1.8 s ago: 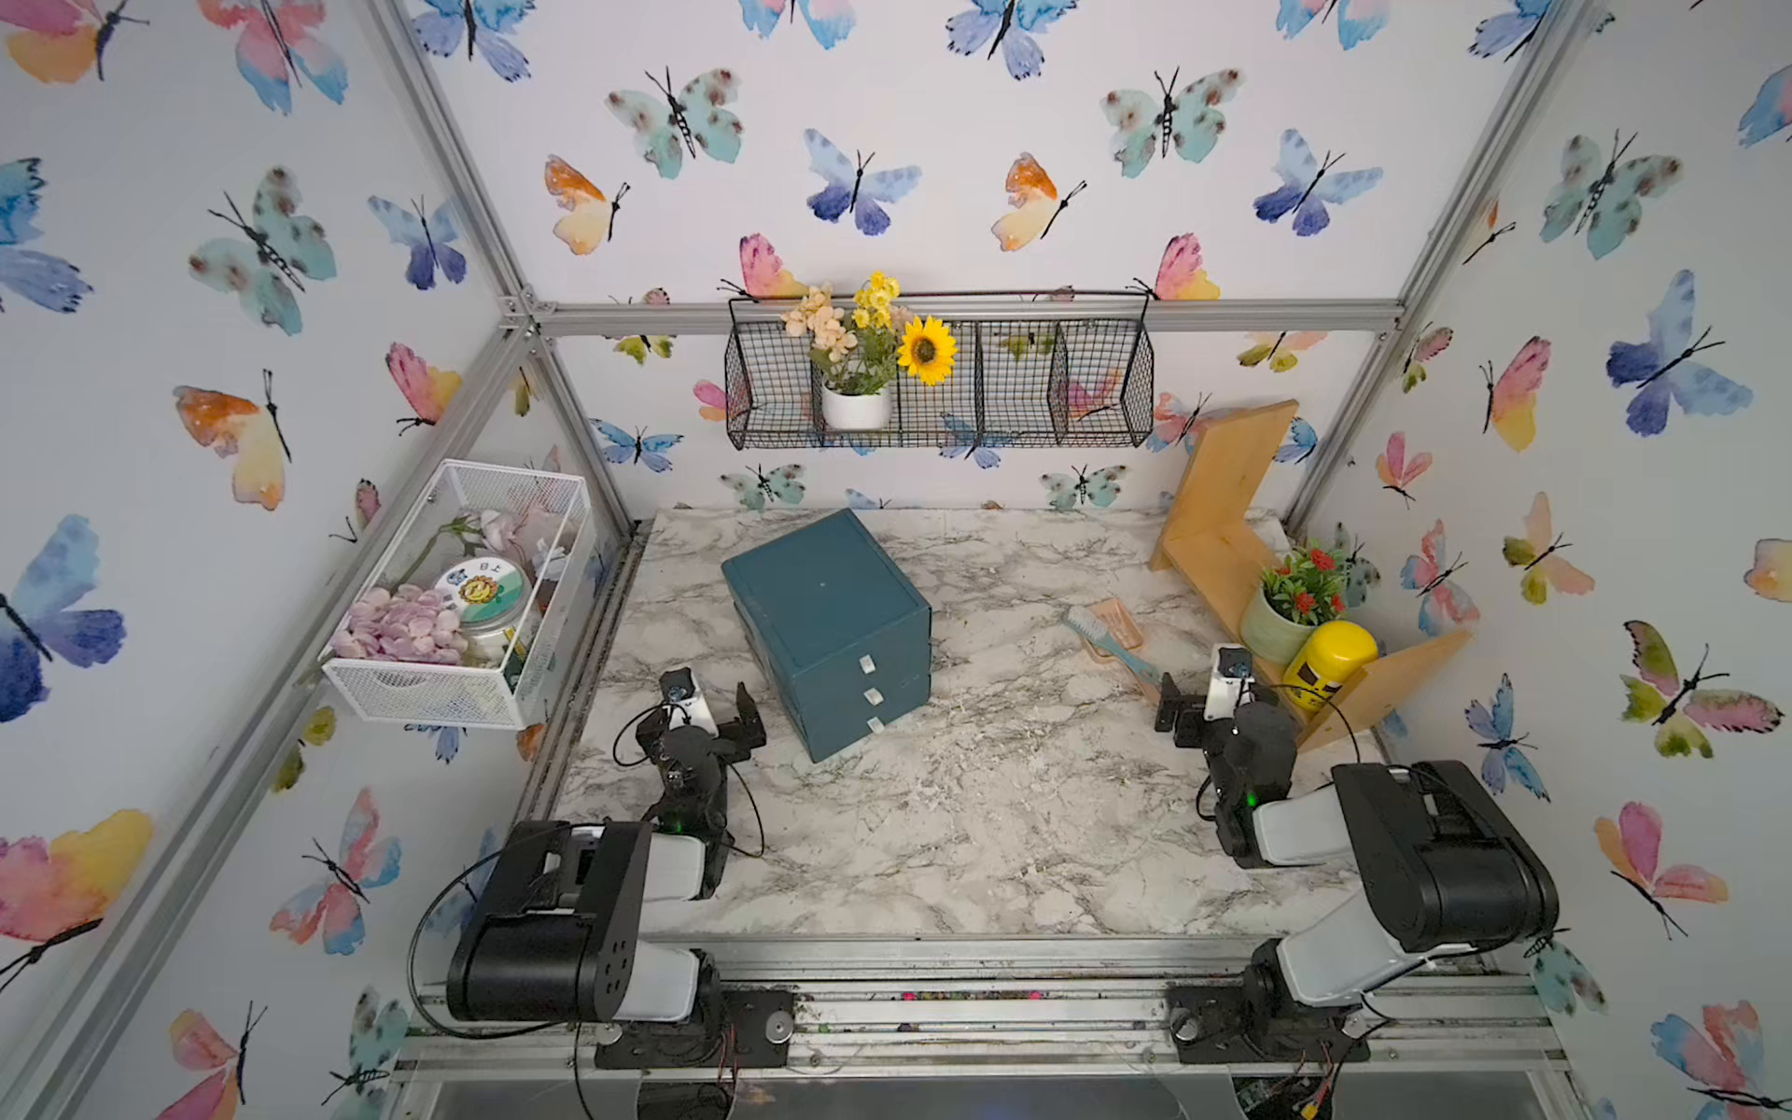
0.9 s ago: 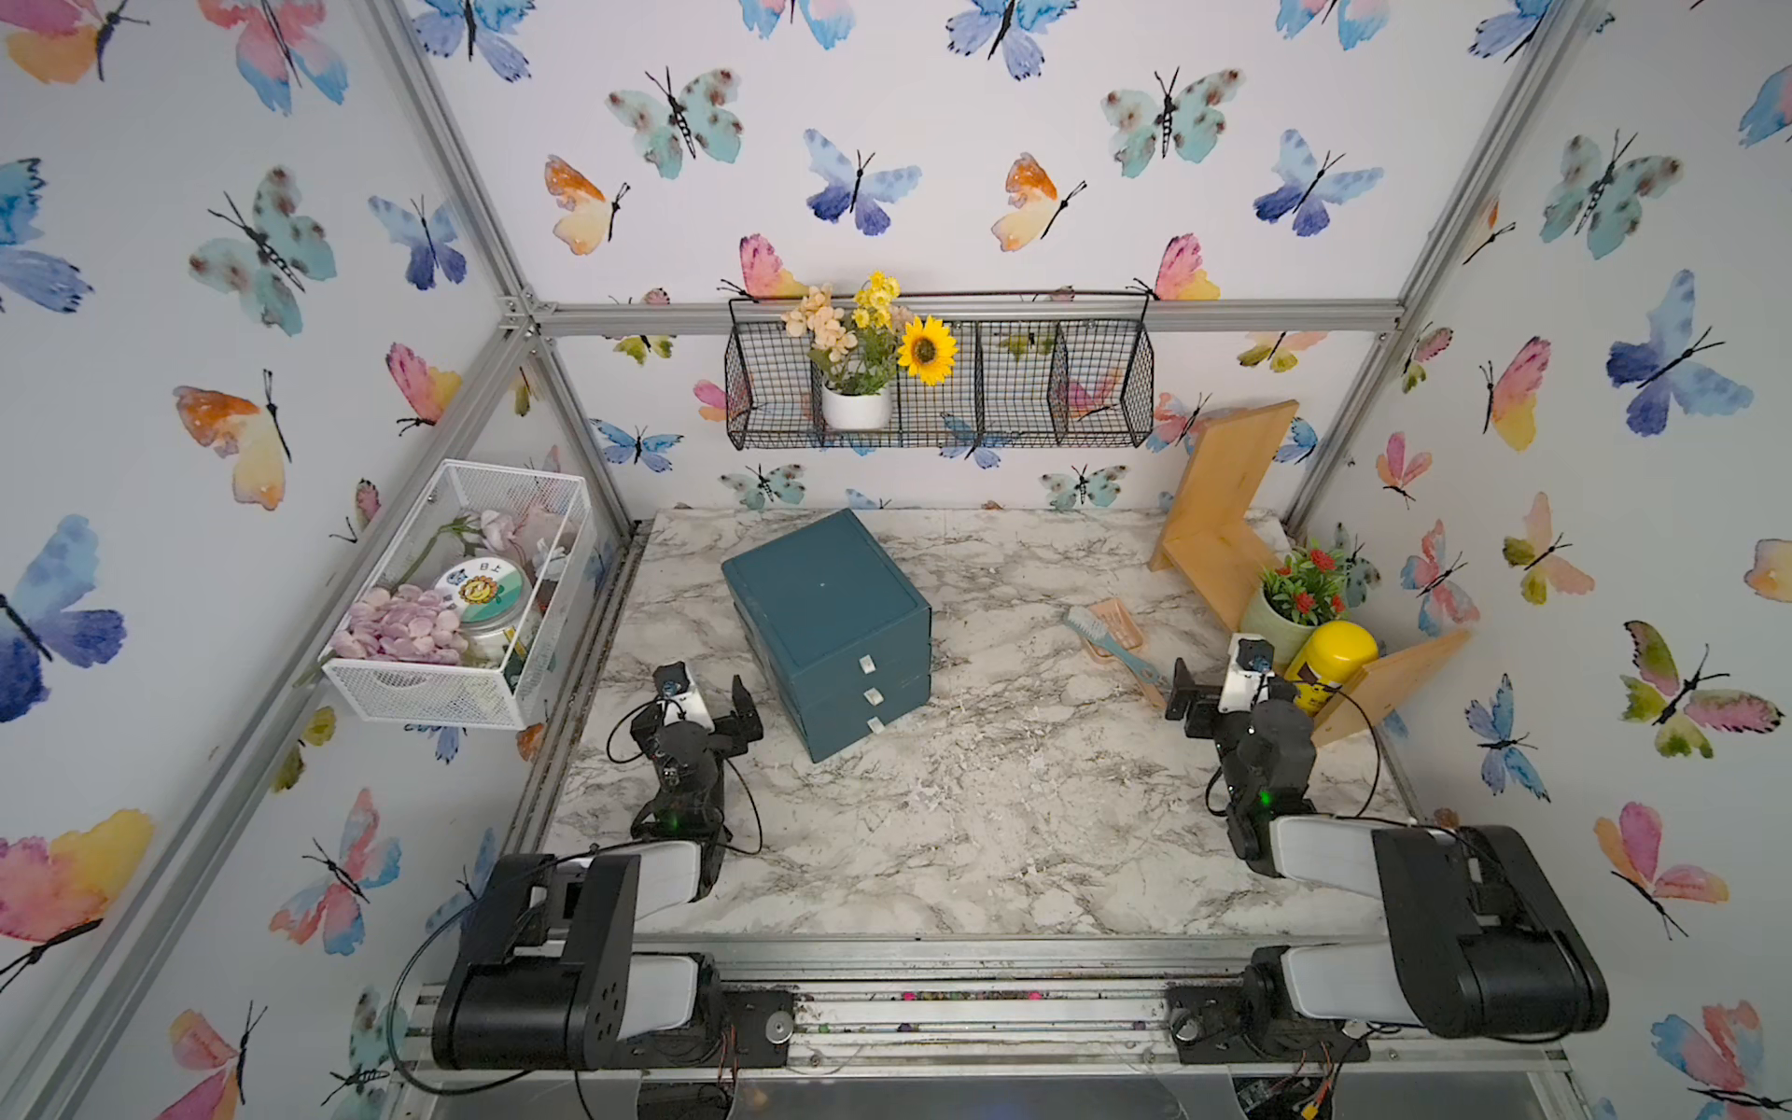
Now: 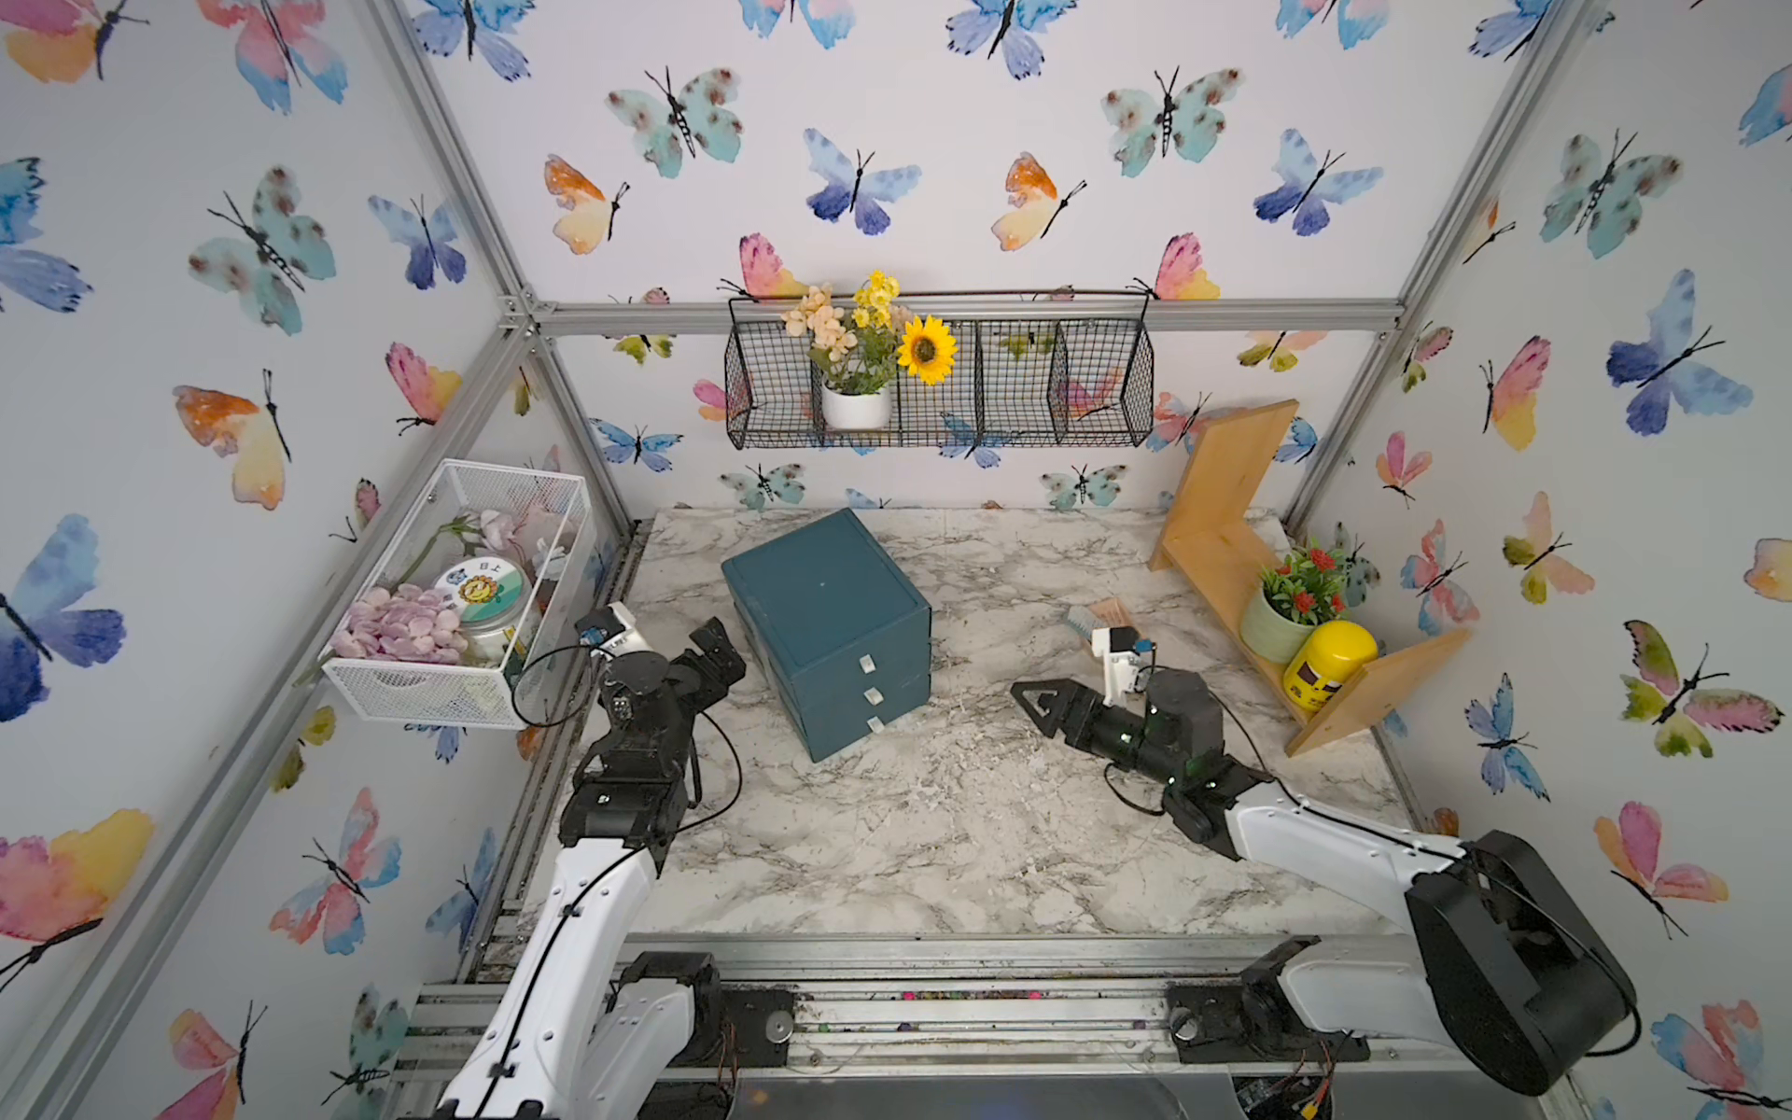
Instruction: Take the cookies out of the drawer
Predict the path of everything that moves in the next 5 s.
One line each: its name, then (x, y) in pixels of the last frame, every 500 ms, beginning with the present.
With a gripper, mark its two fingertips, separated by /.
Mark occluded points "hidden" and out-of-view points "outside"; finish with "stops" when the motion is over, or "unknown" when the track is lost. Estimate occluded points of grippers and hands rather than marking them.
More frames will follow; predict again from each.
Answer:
teal drawer: (840, 683) (840, 683) (840, 683) (840, 683) (844, 687) (862, 709) (884, 735) (901, 754) stops
yellow cookie packet: hidden hidden hidden hidden hidden (843, 750) (861, 771) (882, 795) stops
yellow cookie packet: hidden hidden hidden hidden hidden (874, 720) (890, 734) (906, 752) stops
yellow cookie packet: hidden hidden hidden hidden hidden (907, 720) (926, 734) (945, 754) (949, 765) stops
robot's left gripper: (653, 663)/(717, 622) (704, 681)/(753, 639) (724, 688)/(767, 646) (736, 690)/(776, 648) (743, 688)/(782, 647) (768, 692)/(801, 653) stops
robot's right gripper: (1015, 688)/(1039, 699) (916, 729)/(930, 746) (878, 722)/(889, 738) (868, 716)/(875, 728) (871, 721)/(872, 723) (898, 746)/(899, 747) (925, 769)/(926, 770) (950, 794)/(950, 795) (953, 804)/(954, 805) (948, 813)/(948, 814) (958, 767)/(979, 782)

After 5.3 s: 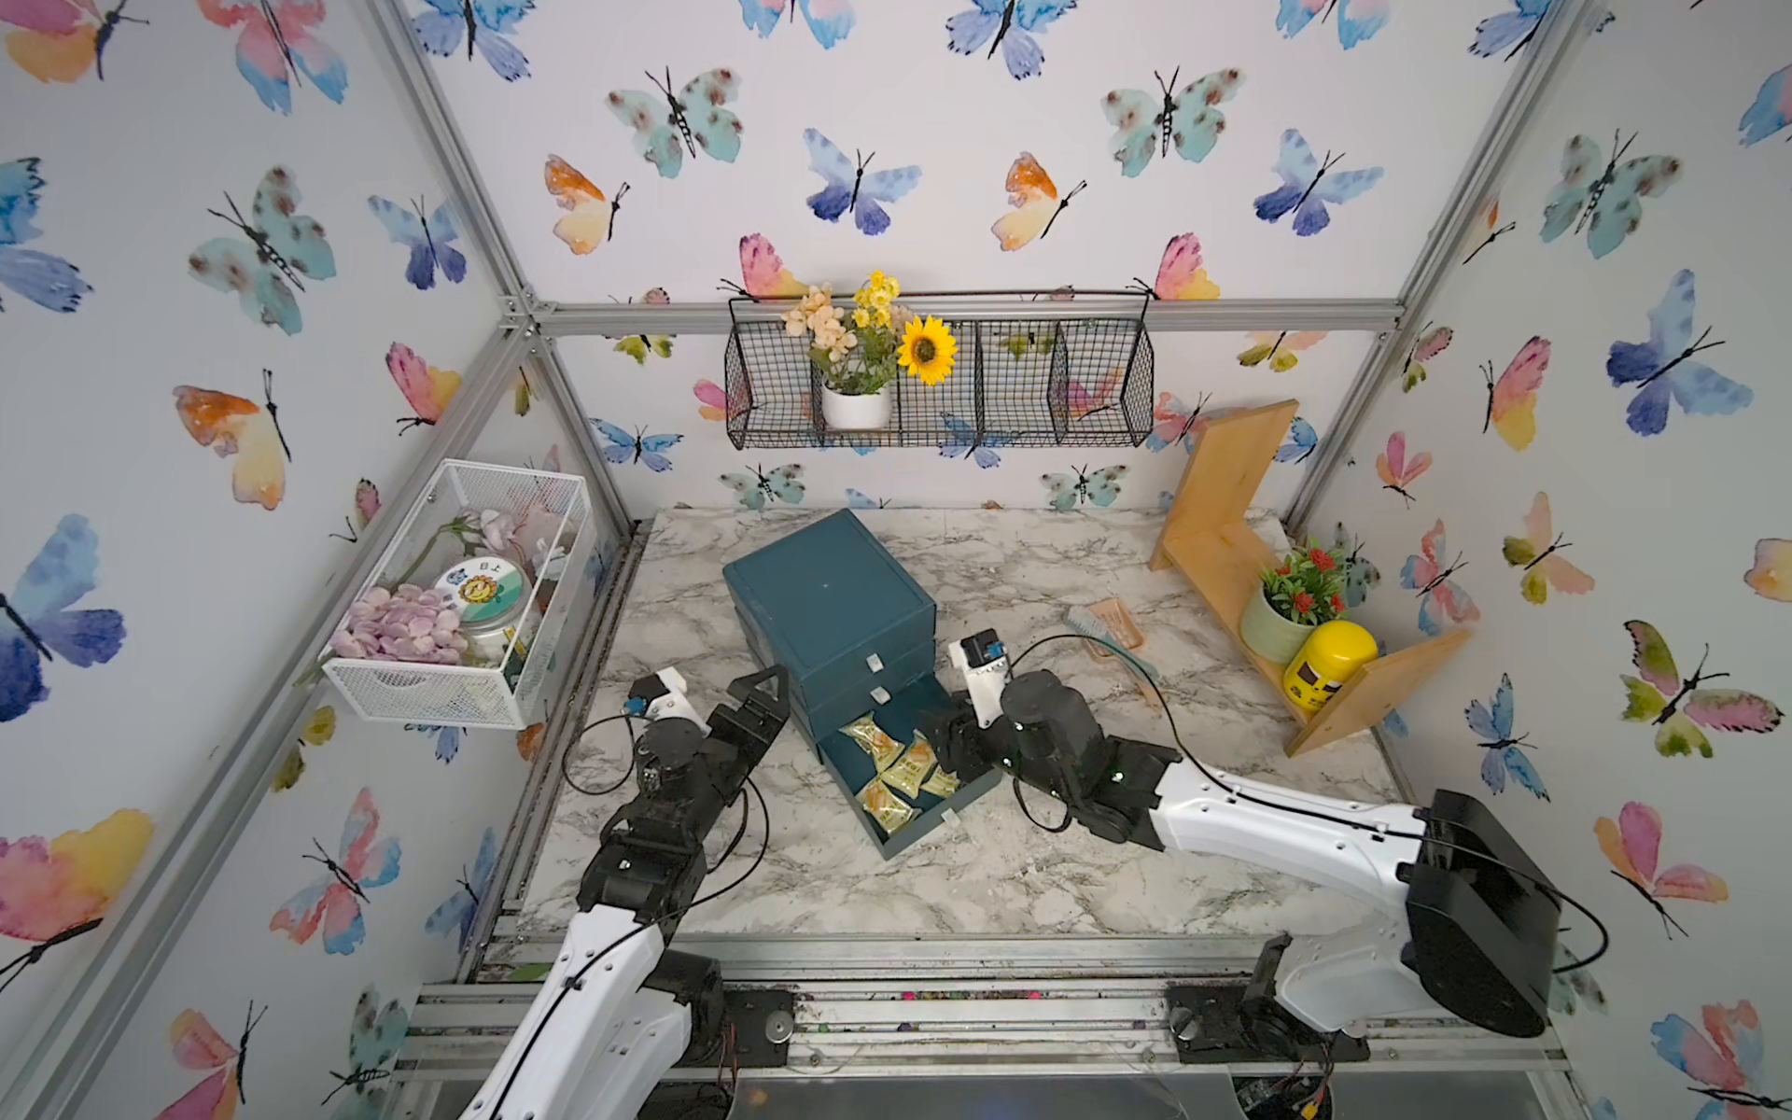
yellow cookie packet: (874, 739) (874, 739) (872, 739) (870, 738) (868, 736) (868, 731) (871, 739) (893, 731) (988, 738) (1044, 742) hidden
robot's left gripper: (756, 714)/(784, 670) (757, 760)/(780, 711) (759, 768)/(781, 719) (761, 770)/(782, 721) (762, 771)/(782, 722) (761, 768)/(781, 721) (761, 770)/(781, 722) (764, 769)/(786, 721) (780, 768)/(805, 722) (816, 779)/(846, 737) (819, 790)/(851, 749)
robot's right gripper: (919, 715)/(955, 698) (888, 755)/(914, 721) (874, 750)/(901, 718) (862, 743)/(890, 713) (863, 745)/(885, 722) (867, 732)/(879, 719) (874, 743)/(882, 734) (903, 735)/(910, 727) (1018, 733)/(1026, 729) (1052, 740)/(1063, 736) (1016, 715)/(1063, 695)

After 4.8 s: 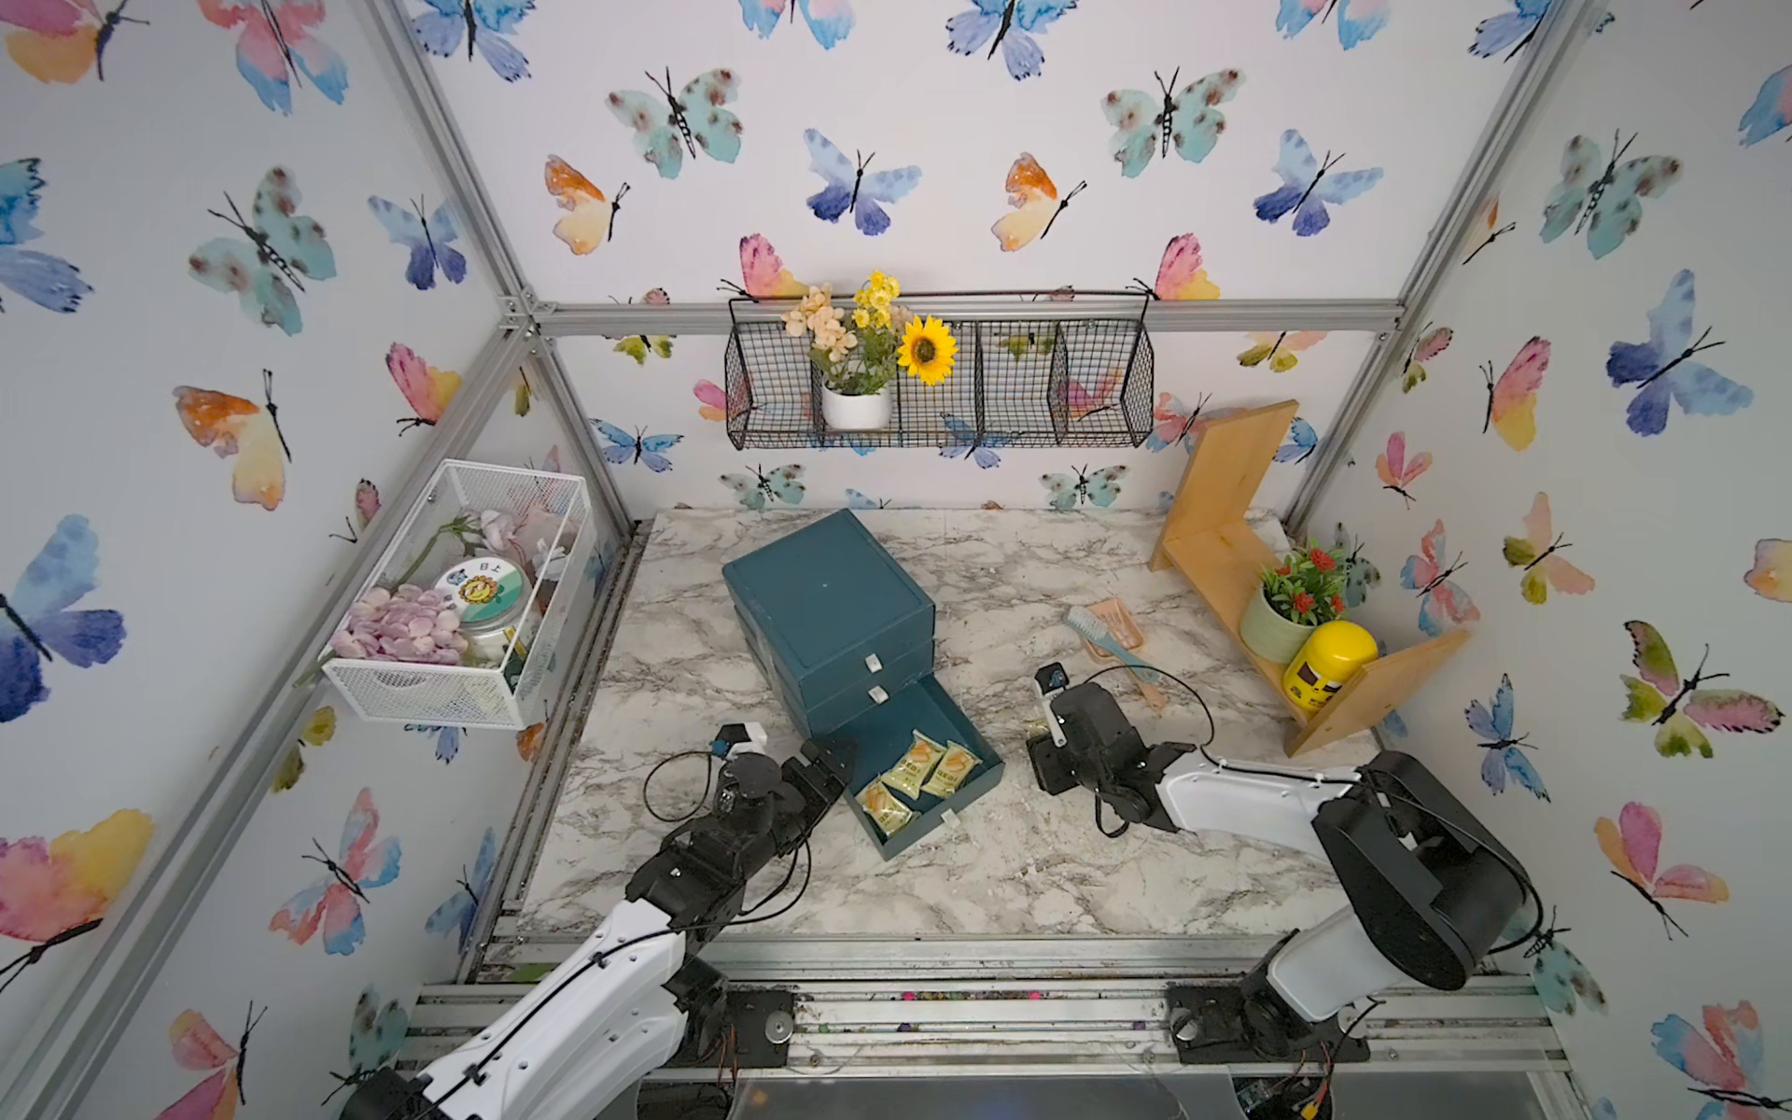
robot's left gripper: (823, 787)/(854, 745) (813, 792)/(848, 753) (818, 809)/(846, 778) stops
robot's right gripper: (1031, 742)/(1069, 728) (1007, 713)/(1046, 694) (968, 739)/(1001, 722) (915, 757)/(937, 719) (914, 773)/(918, 725) (906, 782)/(900, 737) (890, 802)/(883, 759) (876, 808)/(869, 766) (884, 777)/(881, 738) (861, 770)/(881, 733) (865, 782)/(896, 751)

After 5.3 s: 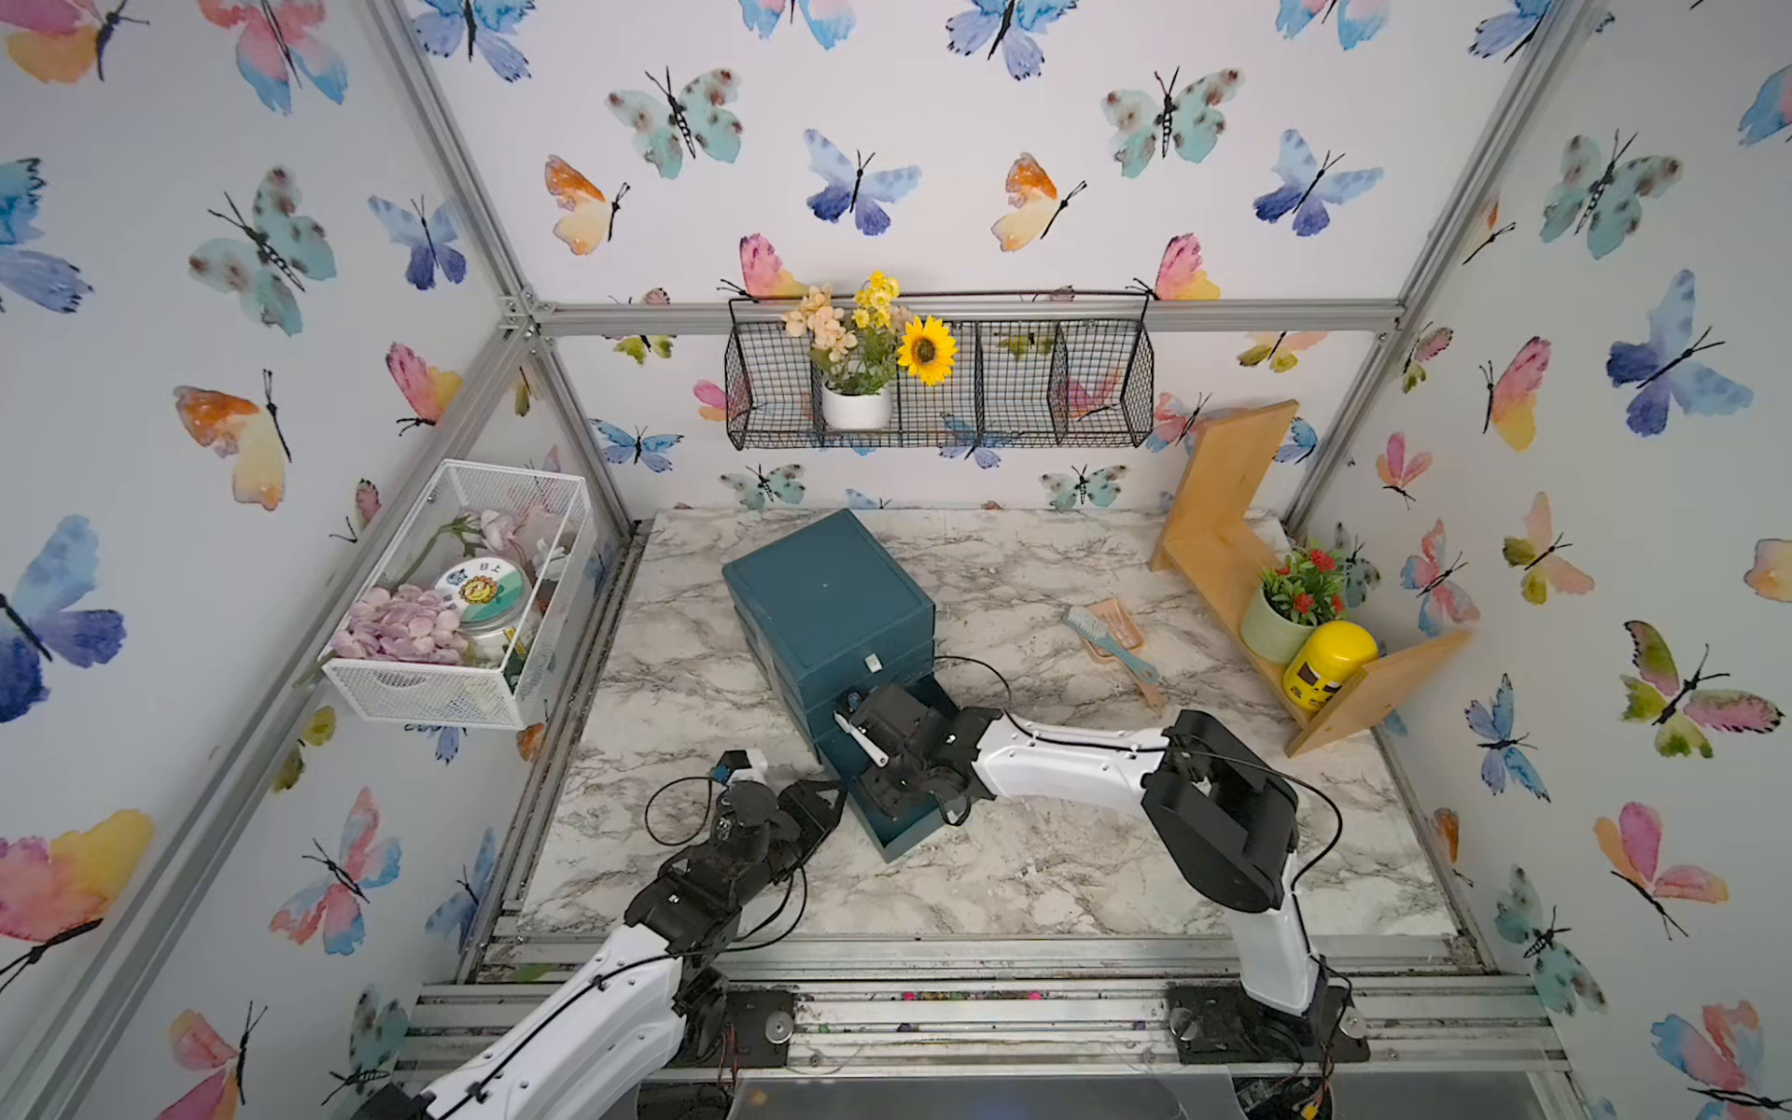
yellow cookie packet: hidden hidden hidden (880, 749) (937, 734) (1014, 739) (1031, 753) stops
robot's right gripper: (862, 783)/(895, 753) (865, 786)/(894, 757) (869, 782)/(885, 765) (864, 751)/(879, 737) (911, 740)/(928, 726) (1033, 720)/(1049, 713) (1013, 746)/(1029, 738) (1010, 752)/(1041, 737) (988, 704)/(1009, 667) (941, 749)/(924, 701) (939, 765)/(916, 724)

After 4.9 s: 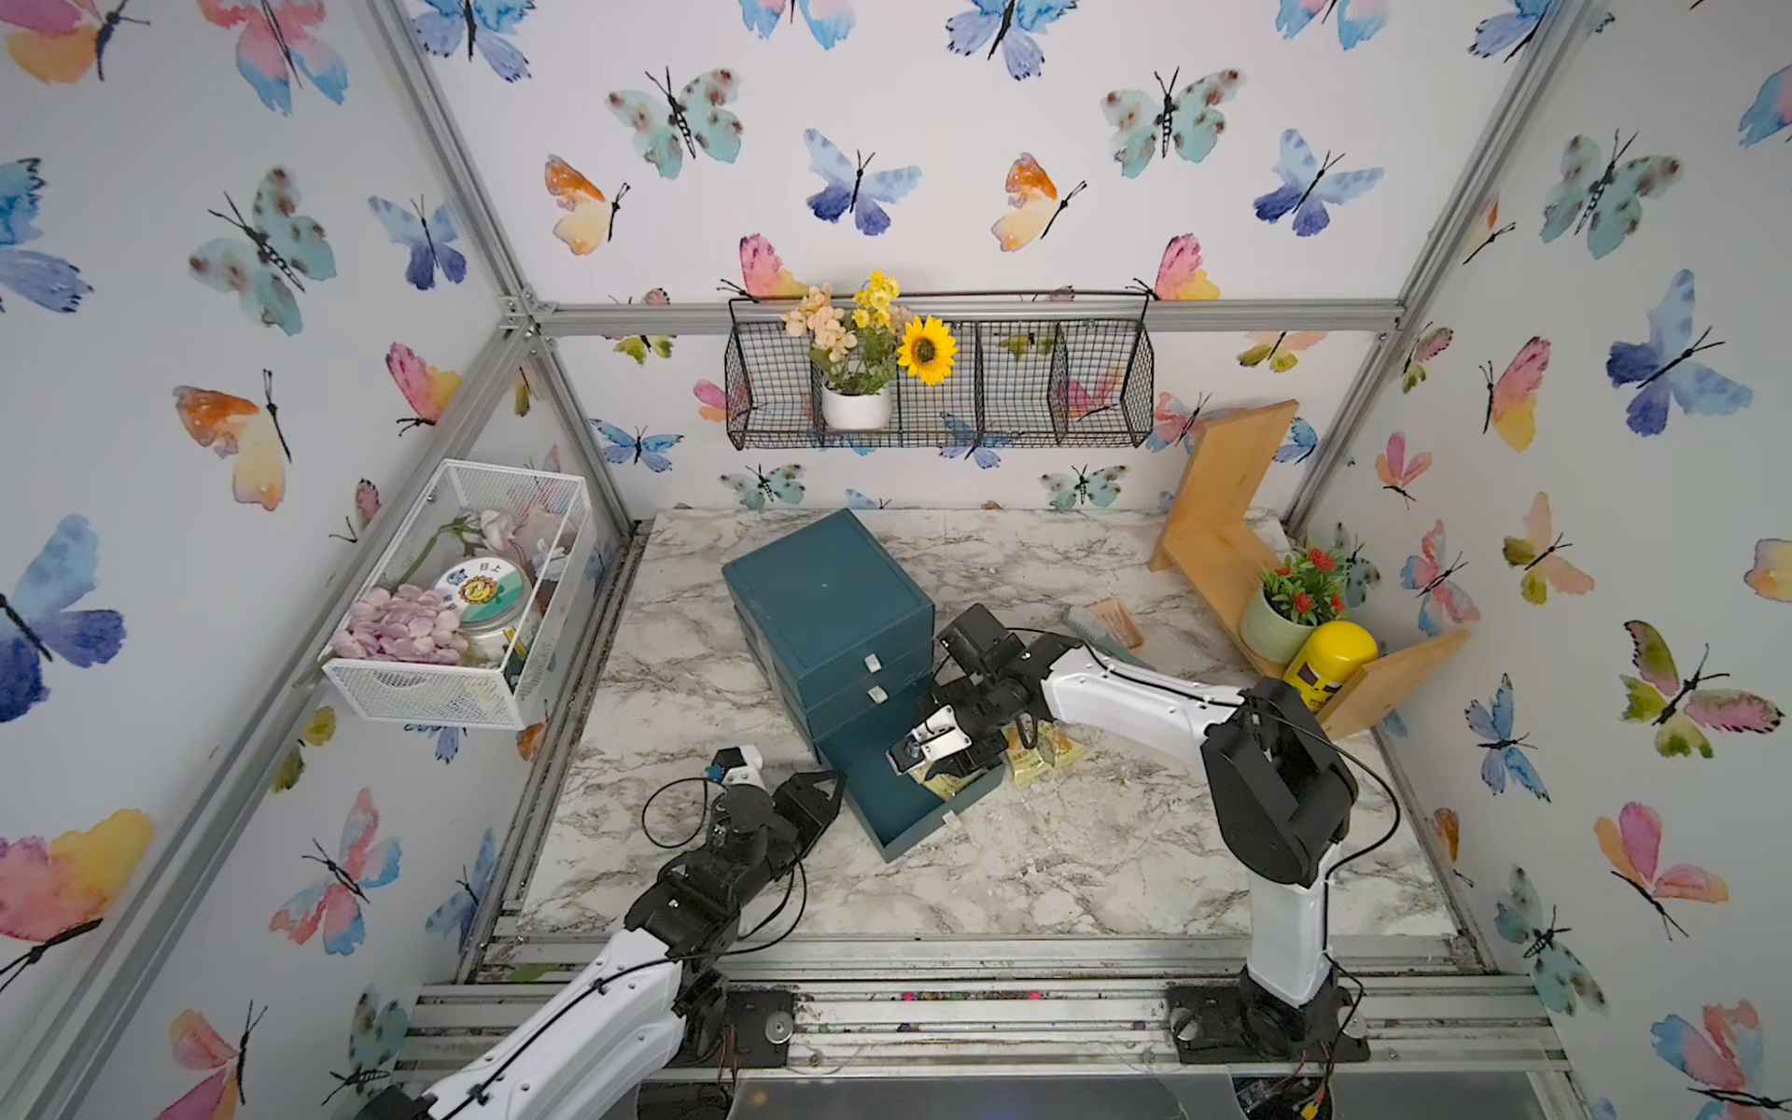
yellow cookie packet: (927, 750) (927, 750) (927, 750) (923, 752) (918, 754) (913, 756) (899, 762) stops
robot's right gripper: (939, 766)/(917, 724) (940, 764)/(918, 725) (934, 764)/(914, 730) (924, 764)/(908, 738) (922, 764)/(909, 741) (935, 752)/(929, 733) (981, 753)/(982, 746) (921, 768)/(926, 731) (895, 784)/(904, 742) (884, 783)/(895, 744) (882, 766)/(888, 745)

